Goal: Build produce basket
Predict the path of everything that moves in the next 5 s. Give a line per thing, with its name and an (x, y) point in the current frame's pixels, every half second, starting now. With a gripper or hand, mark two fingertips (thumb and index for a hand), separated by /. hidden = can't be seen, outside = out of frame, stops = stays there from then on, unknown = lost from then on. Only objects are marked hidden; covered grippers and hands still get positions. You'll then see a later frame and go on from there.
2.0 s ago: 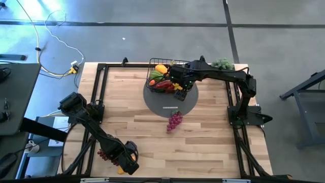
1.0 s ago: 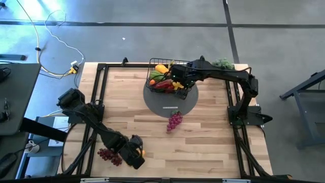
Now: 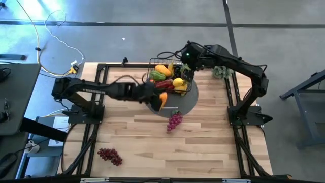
orange pepper: (161, 100) (160, 72) (158, 60) (160, 63) (158, 67) stops
hand on the left: outside outside (127, 177)/(125, 172) (132, 171)/(129, 166) (134, 171)/(129, 165) (127, 179)/(122, 173) outside outside outside outside outside
robot's left gripper: (160, 99)/(161, 100) (158, 71)/(159, 72) (158, 59)/(158, 60) (160, 63)/(160, 65) (160, 63)/(160, 69) (155, 60)/(157, 66) (147, 70)/(148, 77) (141, 81)/(143, 88) (136, 90)/(138, 95) (133, 87)/(136, 93) (127, 89)/(130, 94)
robot's right gripper: (185, 72)/(189, 64) (184, 69)/(188, 61) (183, 69)/(189, 62) (182, 69)/(189, 64) (180, 73)/(187, 68) (177, 81)/(184, 75) (174, 91)/(180, 84) (176, 101)/(175, 91) (177, 112)/(173, 104) (178, 122)/(173, 114) (179, 123)/(175, 116)

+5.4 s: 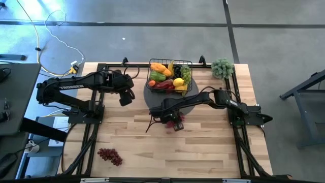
purple grape bunch: (175, 121) (174, 109) (174, 97) (174, 85) (174, 72) (175, 71) (176, 74) (174, 76) stops
robot's left gripper: (127, 86)/(129, 91) (131, 82)/(132, 88) (131, 82)/(133, 88) (132, 82)/(134, 88) (132, 82)/(135, 87) (132, 81)/(135, 86) (132, 82)/(135, 87) (132, 83)/(136, 88) (133, 87)/(136, 92) (128, 97)/(130, 103) (125, 109)/(125, 115)
robot's right gripper: (178, 121)/(177, 119) (176, 115)/(176, 115) (174, 102)/(174, 102) (178, 78)/(178, 78) (180, 68)/(180, 68) (182, 68)/(181, 65) (182, 70)/(180, 65) (180, 75)/(180, 69) (181, 71)/(182, 63) (177, 79)/(181, 71) (176, 90)/(180, 83)

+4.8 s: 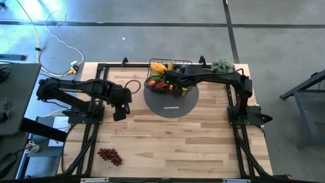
dark red grape bunch: (110, 156) (110, 156) (110, 156) (110, 156) (110, 156) (111, 156) (115, 155) (127, 141) (141, 121) (152, 95) (158, 81)
robot's left gripper: (125, 104)/(126, 110) (120, 121)/(119, 128) (112, 140)/(109, 147) (112, 150)/(110, 157) (112, 152)/(109, 159) (111, 151)/(109, 157) (113, 153)/(113, 154) (123, 146)/(123, 146) (141, 125)/(141, 125) (153, 95)/(153, 95) (156, 72)/(156, 72)
robot's right gripper: (177, 85)/(182, 78) (174, 98)/(178, 91) (173, 106)/(177, 98) (173, 106)/(177, 98) (172, 106)/(176, 98) (171, 106)/(176, 98) (171, 105)/(175, 98) (168, 98)/(173, 90) (168, 91)/(173, 84) (170, 75)/(178, 69) (172, 64)/(180, 60)

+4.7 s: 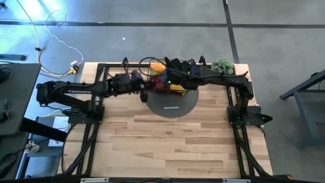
dark red grape bunch: (155, 84) (159, 79) (163, 75) (167, 71) (168, 73) stops
robot's left gripper: (154, 84)/(154, 84) (160, 68)/(160, 68) (166, 69)/(166, 69) (167, 71)/(169, 72) (166, 68)/(170, 71) (157, 64)/(161, 68) (157, 77)/(159, 82) (142, 83)/(144, 88) (130, 88)/(132, 93) (125, 91)/(125, 96) (126, 92)/(126, 97)
robot's right gripper: (170, 70)/(178, 65) (176, 56)/(185, 53) (179, 52)/(188, 49) (183, 50)/(190, 45) (183, 51)/(190, 45) (182, 52)/(189, 47) (171, 52)/(178, 48) (166, 55)/(173, 50) (160, 60)/(167, 55) (162, 57)/(169, 52) (168, 54)/(176, 48)

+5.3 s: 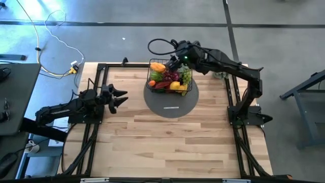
robot's right gripper: (171, 55)/(178, 49) (185, 58)/(192, 53) (191, 69)/(198, 64) (202, 81)/(207, 76) (204, 92)/(206, 87) (205, 97)/(207, 91) (205, 99)/(207, 93) stops

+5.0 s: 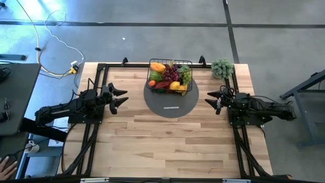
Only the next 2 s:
hand on the left: (1, 159)/(8, 157) (0, 169)/(6, 166) stops

